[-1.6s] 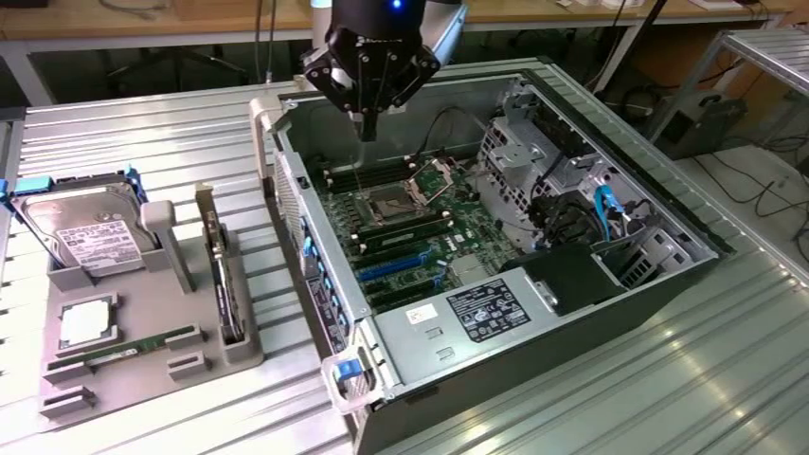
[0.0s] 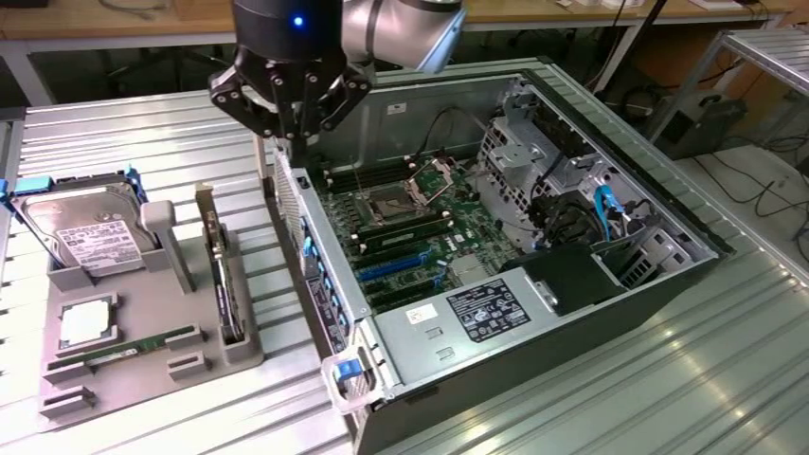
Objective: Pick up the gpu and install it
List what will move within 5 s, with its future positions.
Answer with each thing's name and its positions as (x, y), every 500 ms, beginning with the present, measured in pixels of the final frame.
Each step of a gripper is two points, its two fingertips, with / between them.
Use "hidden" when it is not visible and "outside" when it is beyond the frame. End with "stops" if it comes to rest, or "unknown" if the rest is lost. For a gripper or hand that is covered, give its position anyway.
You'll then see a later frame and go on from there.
gripper: (297, 164)/(297, 164) (274, 175)/(273, 175) (243, 188)/(243, 189) (218, 200)/(217, 200) (216, 201)/(215, 201) (216, 201)/(215, 201) (216, 201)/(215, 201) (227, 200)/(204, 203) (235, 205)/(197, 211) (235, 212)/(197, 219) (230, 222)/(193, 229)

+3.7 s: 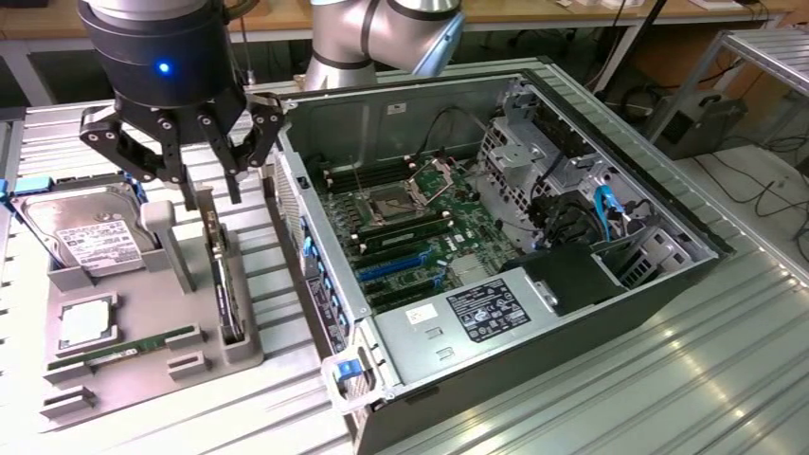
gripper: (234, 200)/(198, 206) (235, 207)/(197, 214) (233, 217)/(196, 223) (227, 227)/(190, 234) (223, 237)/(187, 244) (225, 245)/(190, 251) (229, 252)/(194, 258) (231, 258)/(197, 263) (232, 264)/(199, 269) (234, 269)/(201, 275) (235, 275)/(203, 280)

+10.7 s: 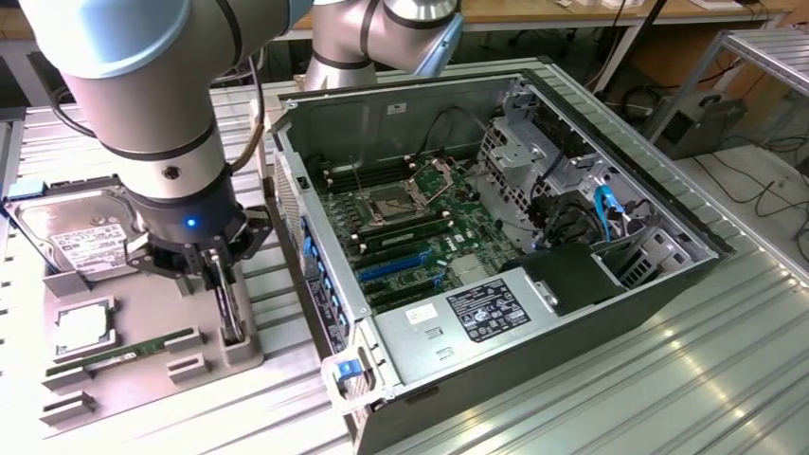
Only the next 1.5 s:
graphics card: (219, 270) (216, 263) (212, 254) (207, 243)
gripper: (228, 281)/(213, 285) (226, 274)/(211, 278) (223, 262)/(207, 266) (220, 248)/(203, 253)

